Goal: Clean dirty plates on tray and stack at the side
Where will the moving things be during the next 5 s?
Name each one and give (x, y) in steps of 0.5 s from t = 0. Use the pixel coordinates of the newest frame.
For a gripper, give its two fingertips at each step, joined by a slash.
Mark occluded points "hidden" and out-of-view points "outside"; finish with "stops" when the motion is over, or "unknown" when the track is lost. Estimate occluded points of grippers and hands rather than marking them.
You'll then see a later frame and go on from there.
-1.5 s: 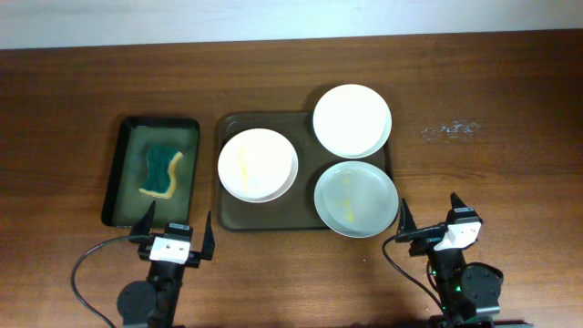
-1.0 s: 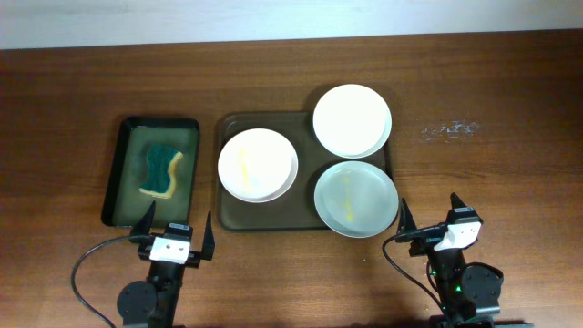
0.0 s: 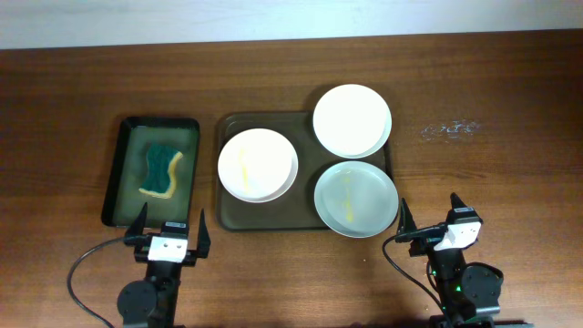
green and yellow sponge: (161, 171) hidden hidden (161, 171) (161, 171) (161, 171) (161, 171) (165, 163) (194, 130) (238, 166) (243, 160)
robot's left gripper: (148, 205)/(199, 210) (147, 206)/(198, 210) (155, 178)/(206, 190) (164, 134)/(209, 144) (133, 132)/(182, 129) (117, 143)/(162, 135) (137, 155)/(165, 154) (163, 170)/(164, 170) (201, 116)/(201, 116) (237, 162)/(237, 162) (258, 156)/(258, 156)
robot's right gripper: (403, 200)/(450, 195) (403, 200)/(450, 195) (409, 190)/(458, 183) (383, 146)/(427, 142) (306, 125)/(330, 123) (291, 156)/(303, 155) (291, 163)/(291, 163) (291, 164)/(291, 164) (296, 168)/(296, 168) stops

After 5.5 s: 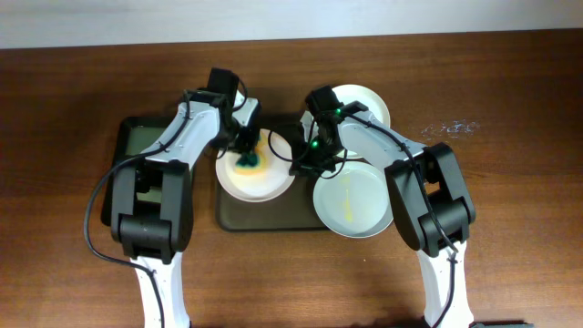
green and yellow sponge: (249, 155) (241, 174) (247, 158) (240, 180) (235, 184) (230, 165) (248, 153) (233, 143) (210, 132) (186, 122) (186, 122)
pale pink plate: (256, 165) (256, 176) (256, 163) (257, 176) (255, 177) (254, 172) (254, 172) (260, 156) (266, 135) (273, 114) (277, 118)
robot's left gripper: (251, 151)/(251, 151) (248, 177)/(248, 177) (233, 145)/(233, 145) (255, 165)/(255, 165) (229, 171)/(229, 171) (240, 147)/(240, 147) (262, 151)/(262, 151) (191, 106)/(191, 106) (184, 109)/(184, 109) stops
robot's right gripper: (291, 174)/(291, 174) (291, 175)/(292, 175) (291, 171)/(291, 172) (292, 174)/(292, 174) (290, 175)/(291, 175) (290, 174)/(290, 174) (290, 175)/(290, 175) (294, 176)/(294, 176) (308, 134)/(308, 134) (297, 108)/(297, 108) (297, 119)/(297, 119)

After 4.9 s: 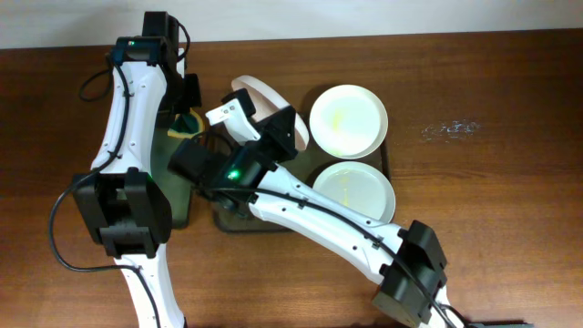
green and yellow sponge: (186, 122) (186, 123) (186, 123) (187, 124) (188, 124) (189, 124) (189, 124) (189, 124) (193, 124) (203, 123) (212, 123)
pale pink plate: (271, 114) (301, 132) (463, 122) (450, 143) (439, 160) stops
light blue plate: (353, 200) (353, 200) (353, 200) (353, 200) (353, 200) (354, 204) (353, 203) (345, 200) (331, 195) (305, 188) (280, 180)
robot's left gripper: (184, 110)/(184, 110) (184, 110)/(184, 110) (184, 110)/(184, 110) (186, 110)/(186, 110) (186, 111)/(186, 111) (188, 111)/(188, 111) (188, 111)/(188, 111) (188, 111)/(188, 111) (188, 110)/(188, 110) (188, 109)/(188, 109) (215, 110)/(215, 110)
robot's right gripper: (293, 110)/(293, 110) (339, 127)/(339, 127) (500, 141)/(500, 141) (468, 175)/(481, 183) (405, 166)/(422, 169) (379, 199)/(392, 201) (392, 202)/(402, 204) (391, 214)/(392, 214) (331, 178)/(331, 178) (307, 188)/(315, 190) (316, 183)/(316, 183)

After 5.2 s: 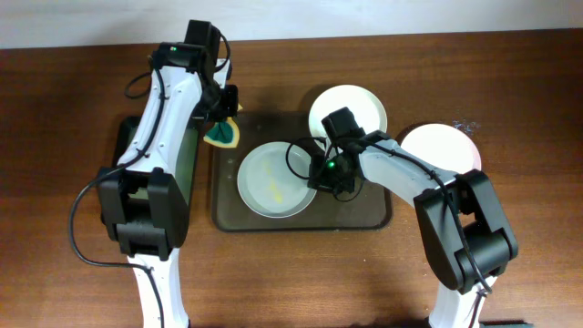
green and yellow sponge: (223, 129) (224, 128) (240, 146) (248, 172) (253, 182) (257, 186) (258, 176) (268, 170) (252, 173) (266, 187) (252, 177)
light blue plate: (277, 179) (277, 180) (268, 180) (269, 180) (268, 180) (266, 180) (265, 173) (268, 172) (263, 178) stops
robot's left gripper: (223, 117)/(223, 117) (225, 115)/(225, 115) (242, 140)/(242, 140) (251, 170)/(251, 170) (280, 174)/(280, 174) (256, 176)/(256, 176) (250, 169)/(250, 169) (273, 170)/(273, 170) (241, 164)/(241, 164) (273, 182)/(273, 182) (239, 164)/(239, 164)
robot's right gripper: (309, 185)/(315, 186) (313, 172)/(316, 172) (306, 182)/(307, 182) (308, 181)/(308, 181) (311, 180)/(311, 180) (305, 182)/(305, 182) (301, 182)/(301, 182) stops

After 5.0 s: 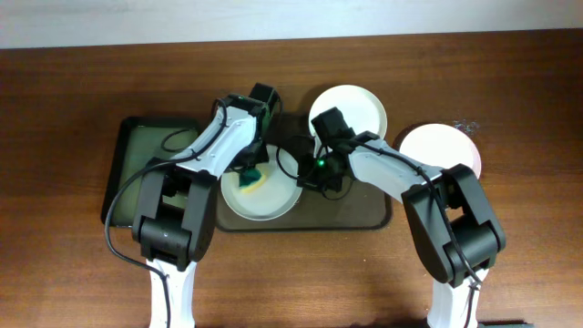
green and yellow sponge: (251, 176) (249, 184) (247, 191) (245, 183) (240, 149) (229, 132) (233, 135) stops
light blue plate: (261, 182) (259, 183) (257, 183) (258, 175) (265, 164) (270, 181) (288, 174) (305, 150) (308, 139) (344, 134) (398, 138)
robot's left gripper: (237, 168)/(237, 168) (265, 191)/(265, 191) (256, 198)/(256, 198) (227, 163)/(227, 163) (239, 128)/(239, 128) (230, 118)/(230, 118) (233, 122)/(233, 122) stops
robot's right gripper: (300, 184)/(300, 184) (301, 186)/(301, 186) (297, 188)/(297, 188) (293, 185)/(293, 186) (299, 182)/(299, 182) (301, 178)/(303, 178) (329, 165)/(330, 165) (341, 138)/(342, 138) (336, 128)/(337, 127) (360, 148)/(360, 148) (463, 142)/(463, 142)

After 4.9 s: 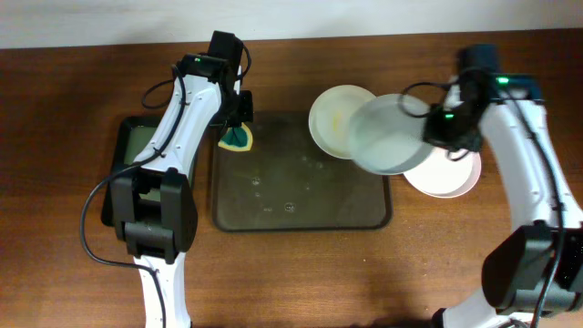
green and yellow sponge: (235, 136) (235, 136) (235, 136) (235, 136) (235, 136) (235, 136) (236, 136) (264, 144) (287, 167) (299, 167) (292, 149)
light blue plate: (391, 134) (425, 152) (439, 159) stops
cream white plate: (348, 121) (348, 121) (348, 121) (348, 121) (333, 143) (317, 163) (308, 167) (302, 167) (303, 170) (309, 166) (304, 158)
robot's left gripper: (236, 122)/(236, 122) (236, 122)/(236, 122) (236, 122)/(236, 122) (236, 122)/(236, 122) (236, 122)/(236, 122) (236, 122)/(236, 122) (236, 122)/(236, 122) (266, 132)/(266, 132) (294, 162)/(294, 162) (320, 163)/(320, 163) (286, 135)/(286, 135)
robot's right gripper: (436, 141)/(436, 141) (480, 168)/(486, 173) (434, 123)/(455, 134) (359, 147)/(376, 154) (333, 184)/(351, 188) (336, 164)/(361, 166) (338, 172)/(344, 174) (337, 172)/(337, 172) (337, 174)/(337, 175) (345, 172)/(345, 172) (338, 174)/(338, 174)

